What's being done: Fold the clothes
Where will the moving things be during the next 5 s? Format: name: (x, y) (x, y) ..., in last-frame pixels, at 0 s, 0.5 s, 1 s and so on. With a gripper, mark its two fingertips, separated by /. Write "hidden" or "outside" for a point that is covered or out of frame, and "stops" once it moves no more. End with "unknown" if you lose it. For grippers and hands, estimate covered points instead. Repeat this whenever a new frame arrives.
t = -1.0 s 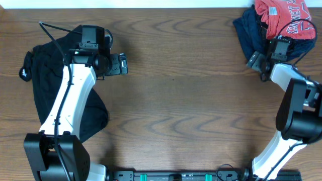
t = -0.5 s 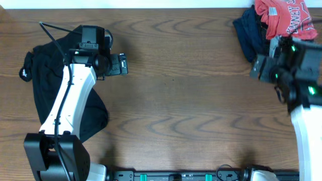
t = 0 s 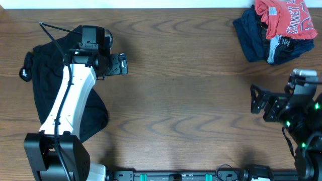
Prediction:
robot's left gripper: (100, 68)/(124, 66) (100, 68)/(124, 66) (100, 68)/(125, 66) (100, 68)/(124, 66) (100, 68)/(125, 66) (99, 65)/(124, 63) (100, 86)/(125, 87) (99, 101)/(124, 102) (91, 102)/(117, 102) stops
robot's right gripper: (252, 85)/(284, 86) (251, 83)/(285, 81) (229, 101)/(257, 96) (231, 102)/(258, 99) stops

